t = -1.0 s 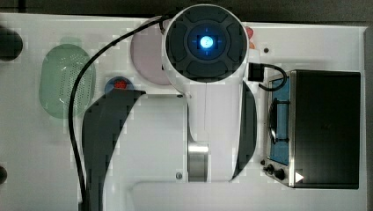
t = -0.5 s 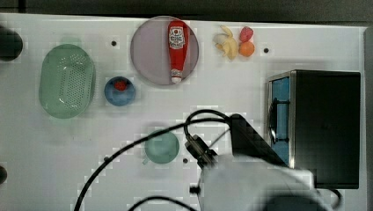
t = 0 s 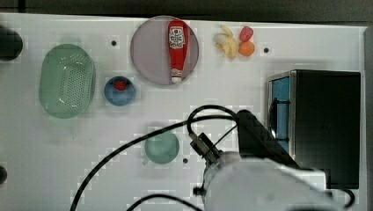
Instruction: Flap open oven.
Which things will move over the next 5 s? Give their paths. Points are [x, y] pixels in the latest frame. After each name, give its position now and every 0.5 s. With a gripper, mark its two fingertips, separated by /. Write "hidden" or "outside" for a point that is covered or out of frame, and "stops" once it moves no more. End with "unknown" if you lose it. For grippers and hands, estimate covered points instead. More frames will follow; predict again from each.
blue oven door with black handle: [279, 121] [279, 121] [279, 121] [279, 121] [279, 121] [279, 121] [274, 120] [266, 120] [251, 119] [247, 119] [247, 119]
gripper: [227, 173]/[209, 152] [235, 161]/[225, 151] [274, 142]/[263, 137] [299, 123]/[288, 121] [292, 128]/[281, 127] [291, 124]/[281, 123] [285, 121]/[276, 122] [270, 118]/[261, 119] [236, 119]/[229, 120] [227, 123]/[222, 124] [226, 119]/[221, 120]

